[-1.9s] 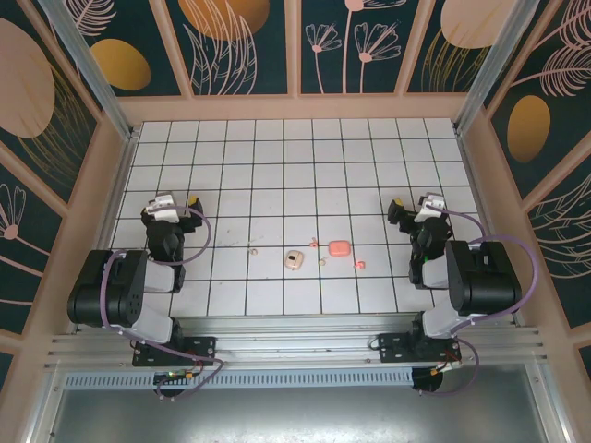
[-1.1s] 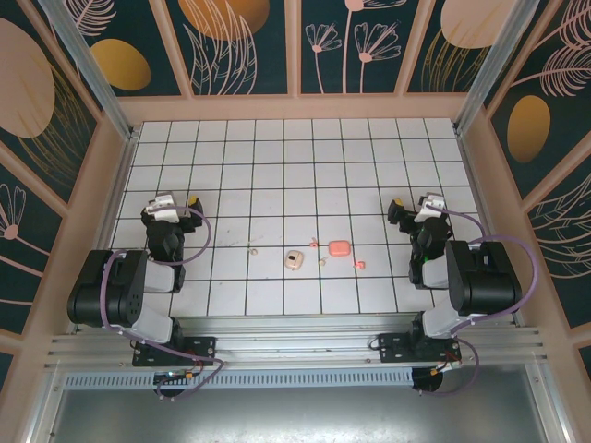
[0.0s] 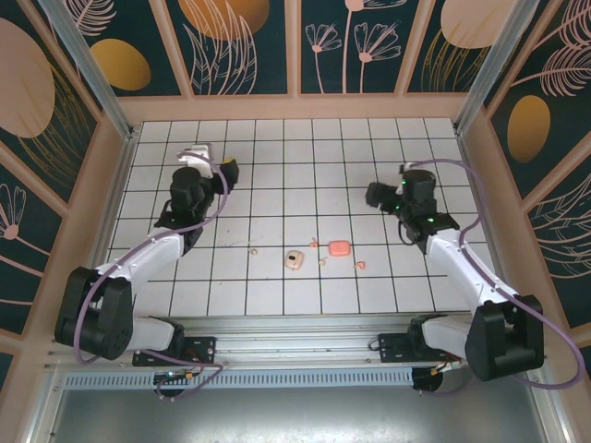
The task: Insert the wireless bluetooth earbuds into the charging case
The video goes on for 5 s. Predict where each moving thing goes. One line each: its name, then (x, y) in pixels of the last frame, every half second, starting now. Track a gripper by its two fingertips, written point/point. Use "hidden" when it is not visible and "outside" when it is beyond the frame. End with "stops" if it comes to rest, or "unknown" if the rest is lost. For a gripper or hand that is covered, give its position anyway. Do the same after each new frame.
pink charging case: (339, 248) (339, 248) (339, 248) hidden hidden hidden (272, 202) (265, 202) (263, 203) (269, 205) (278, 210)
robot's left gripper: (208, 160)/(229, 160) (225, 196)/(247, 196) (225, 199)/(247, 199) (228, 200)/(248, 200) (248, 204)/(261, 209) (260, 206)/(271, 217) (261, 205)/(272, 218) (258, 203)/(270, 215) (262, 205)/(267, 211) (270, 207)/(273, 212) (277, 210)/(279, 215)
robot's right gripper: (375, 189)/(402, 196) (329, 239)/(355, 239) (328, 250)/(352, 248) (329, 248)/(348, 247) (313, 207)/(329, 210) (283, 194)/(293, 197) (266, 202)/(274, 205) (259, 205)/(266, 208) (258, 205)/(267, 208) (276, 200)/(289, 192) (297, 208)/(306, 187)

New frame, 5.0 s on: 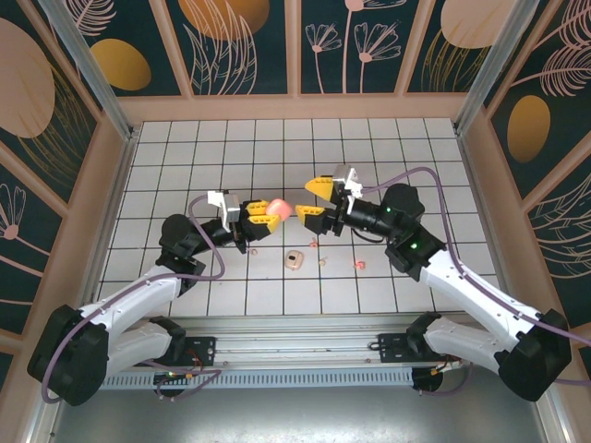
pink charging case: (278, 210) (281, 216) (284, 221) (282, 221) (288, 208) (293, 208) (293, 212) (293, 215) stops
robot's left gripper: (277, 210)/(279, 215) (281, 216)/(282, 221) (283, 221)/(283, 227) (282, 221)/(282, 228) (280, 195)/(286, 219) (282, 200)/(286, 220) (284, 209)/(286, 228) (286, 212)/(287, 222) (286, 216)/(286, 222) stops
robot's right gripper: (297, 208)/(306, 187) (289, 226)/(290, 202) (290, 227)/(289, 213) (289, 226)/(288, 219) (295, 212)/(295, 206) (297, 211)/(297, 205) (298, 214)/(298, 208) (297, 218)/(297, 212) (296, 223)/(296, 209) (304, 219)/(304, 205) (305, 210)/(306, 195)

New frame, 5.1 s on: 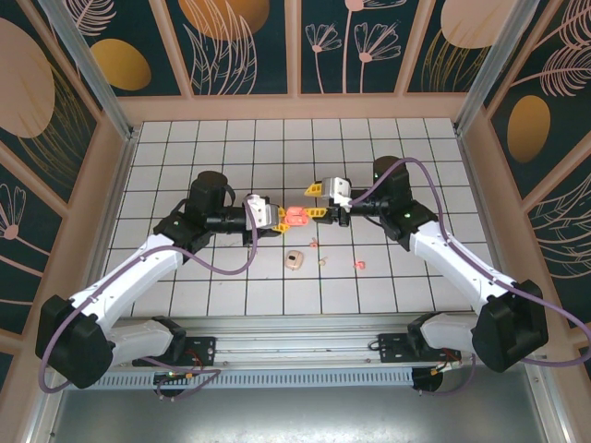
robot's right gripper: (305, 210)/(306, 195) (309, 207)/(311, 191) (322, 183)/(331, 175) (350, 242)/(362, 248) (350, 267)/(363, 274) (353, 259)/(365, 267) (349, 250)/(361, 257) (354, 251)/(367, 253) (351, 261)/(363, 262) stops

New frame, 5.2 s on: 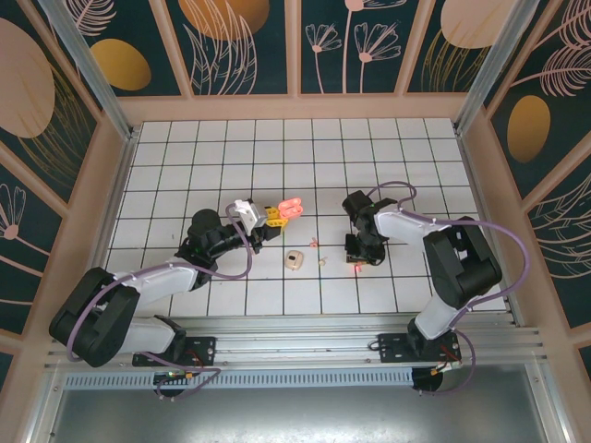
pink earbud: (357, 267) (352, 248) hidden hidden hidden hidden hidden hidden hidden hidden hidden
robot's right gripper: (354, 262)/(362, 262) (349, 242)/(356, 244) (335, 215)/(341, 217) (317, 203)/(322, 204) (313, 193)/(318, 193) (308, 194)/(313, 194) (307, 191)/(312, 190) (304, 192)/(309, 191) (303, 193)/(307, 193) (299, 195)/(306, 195) (299, 193)/(313, 191)

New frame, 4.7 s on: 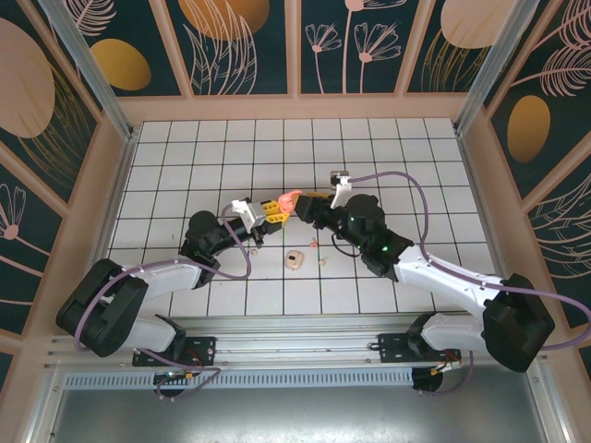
pink charging case: (290, 201) (289, 203) (289, 205) (288, 207) (287, 208) (285, 209) (284, 209) (286, 211) (292, 218) (295, 224) (295, 225)
robot's left gripper: (285, 208)/(288, 212) (286, 209)/(288, 213) (285, 207)/(287, 211) (283, 213)/(285, 216) (280, 215)/(282, 219) (279, 215)/(281, 218) (279, 216)/(281, 219) (279, 217)/(281, 220) (286, 226)/(287, 230) (290, 230)/(291, 234) (291, 231)/(292, 235)
robot's right gripper: (296, 196)/(308, 195) (306, 186)/(318, 183) (324, 219)/(339, 222) (333, 259)/(347, 264) (327, 315)/(340, 317) (336, 328)/(347, 329) (338, 328)/(345, 328) (335, 302)/(341, 303) (330, 229)/(335, 228) (312, 210)/(316, 207) (307, 214)/(311, 210)

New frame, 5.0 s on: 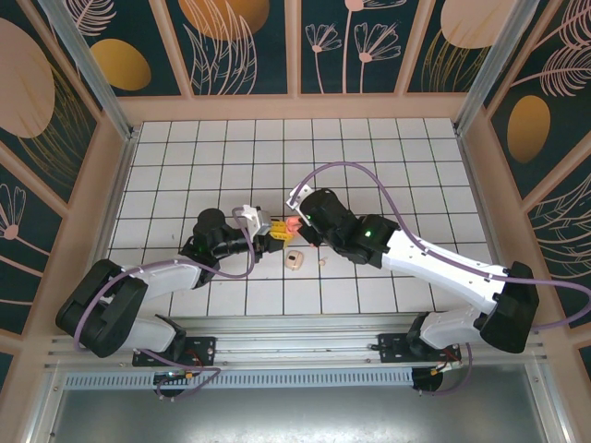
pink charging case: (295, 225) (295, 225) (295, 225) (288, 220) (283, 217) (281, 216) stops
robot's left gripper: (291, 231)/(292, 235) (291, 229)/(293, 233) (291, 228)/(292, 232) (284, 225)/(286, 228) (276, 223)/(278, 226) (275, 222)/(278, 226) (274, 218)/(276, 221) stops
robot's right gripper: (307, 214)/(311, 210) (310, 216)/(314, 213) (310, 218)/(313, 214) (332, 217)/(336, 213) (339, 240)/(343, 238) (338, 250)/(346, 245) (340, 236)/(353, 237) (344, 248)/(356, 252) (339, 245)/(349, 249) stops

